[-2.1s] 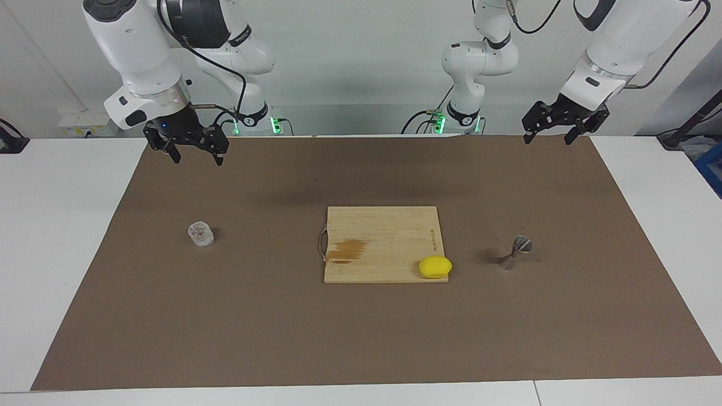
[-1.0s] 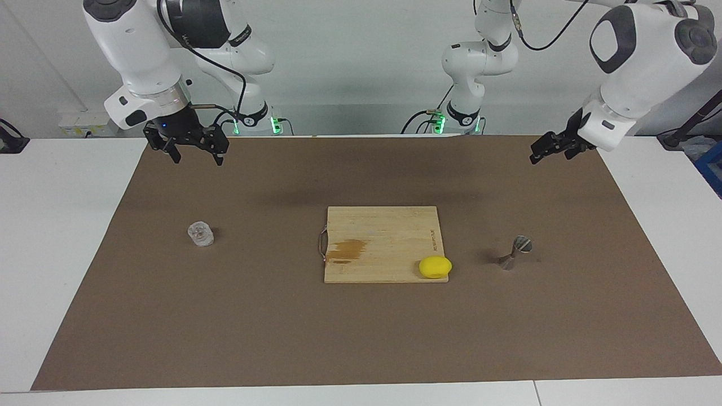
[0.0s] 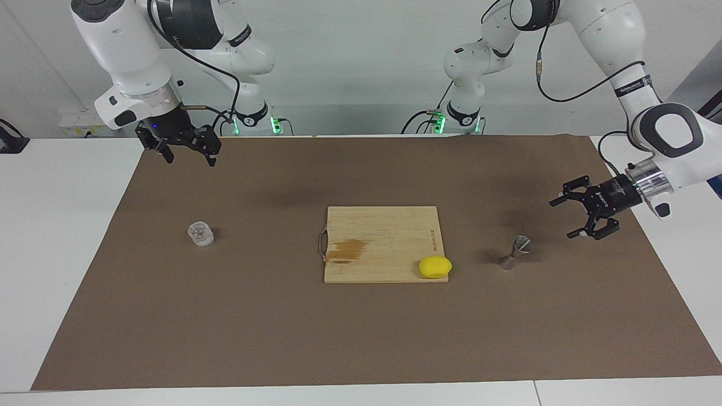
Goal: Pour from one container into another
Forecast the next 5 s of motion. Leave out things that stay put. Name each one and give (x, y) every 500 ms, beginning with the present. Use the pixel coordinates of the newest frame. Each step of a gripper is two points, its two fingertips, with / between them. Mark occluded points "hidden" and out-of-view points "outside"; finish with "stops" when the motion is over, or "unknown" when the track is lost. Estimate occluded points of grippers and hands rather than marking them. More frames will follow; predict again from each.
metal jigger: (516, 253) (516, 253) (516, 253) (516, 253) (516, 253) (515, 253) (514, 253) (495, 240) (448, 231) (391, 235) (359, 233)
robot's left gripper: (569, 236)/(553, 207) (556, 246)/(535, 218) (543, 254)/(520, 227) (536, 257)/(513, 230) (535, 258)/(512, 232) (532, 257)/(512, 233) (526, 254)/(513, 239) (510, 240)/(500, 225) (459, 231)/(449, 215) (391, 236)/(380, 221) (362, 236)/(352, 222)
robot's right gripper: (172, 160)/(211, 163) (162, 160)/(200, 165) (154, 161)/(174, 179) (151, 177)/(156, 202) (160, 210)/(152, 239) (173, 216)/(168, 244) (177, 220)/(171, 246) (184, 222)/(179, 248) (188, 220)/(184, 246) (196, 219)/(193, 244) (199, 220)/(197, 245)

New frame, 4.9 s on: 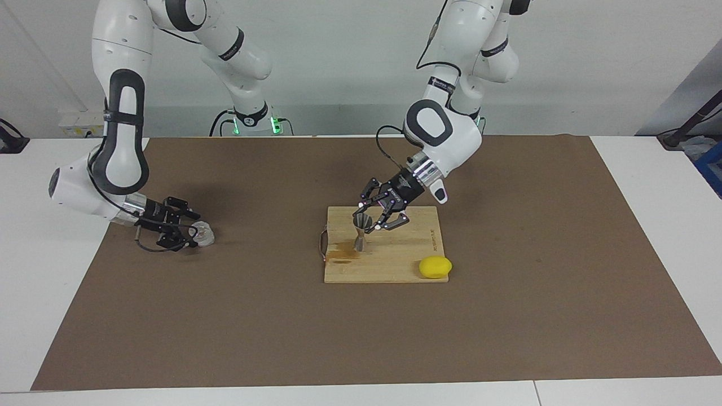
small clear glass: (201, 233) (201, 233) (201, 233) (201, 233) (201, 233) (201, 232) (205, 231) (213, 230) (237, 227) (268, 226) (292, 226)
robot's left gripper: (366, 234)/(355, 220) (358, 239)/(347, 225) (357, 241)/(347, 227) (359, 238)/(340, 212) (361, 226)/(348, 198) (396, 227)/(393, 200) (460, 232)/(467, 211) (526, 212)/(546, 202) (555, 189)/(587, 184) (526, 161)/(563, 161) (530, 150)/(567, 150)
robot's right gripper: (198, 219)/(196, 245) (199, 220)/(197, 246) (202, 223)/(202, 246) (201, 224)/(203, 247) (202, 225)/(204, 246) (205, 227)/(205, 245) (206, 230)/(205, 243) (218, 229)/(217, 243) (242, 225)/(241, 240) (272, 224)/(271, 240) (293, 225)/(291, 242)

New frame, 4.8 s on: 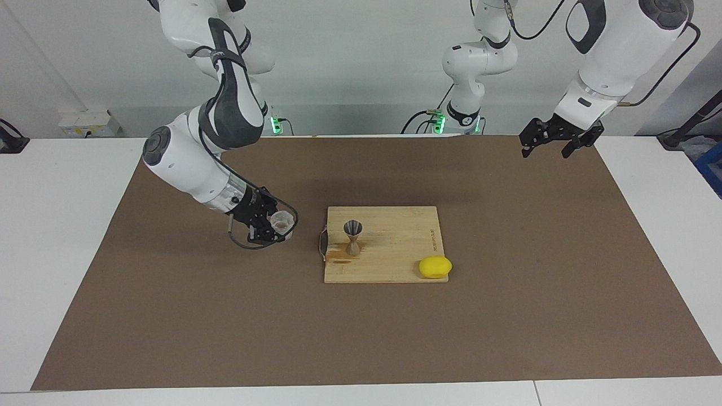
small clear glass: (282, 224) (308, 228) (329, 231) (332, 237) (330, 239) (329, 240) (329, 239) (331, 235) stops
robot's right gripper: (284, 223)/(283, 240) (306, 227)/(305, 244) (325, 232)/(325, 248) (325, 238)/(328, 254) (321, 239)/(324, 255) (325, 238)/(329, 253) (327, 236)/(333, 250) (329, 233)/(336, 247) (326, 231)/(334, 245) stops

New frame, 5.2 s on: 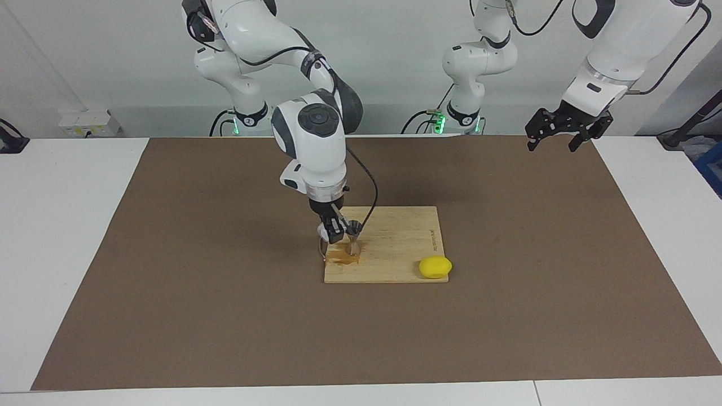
small clear glass: (329, 230) (318, 232) (274, 240) (236, 239) (223, 237) stops
robot's right gripper: (326, 227)/(332, 242) (311, 233)/(316, 249) (272, 239)/(274, 255) (239, 239)/(238, 253) (226, 235)/(224, 249) (222, 227)/(217, 253) (212, 219)/(208, 245) (224, 212)/(243, 228) (228, 204)/(258, 211) (201, 169)/(236, 174) (178, 150)/(217, 157)

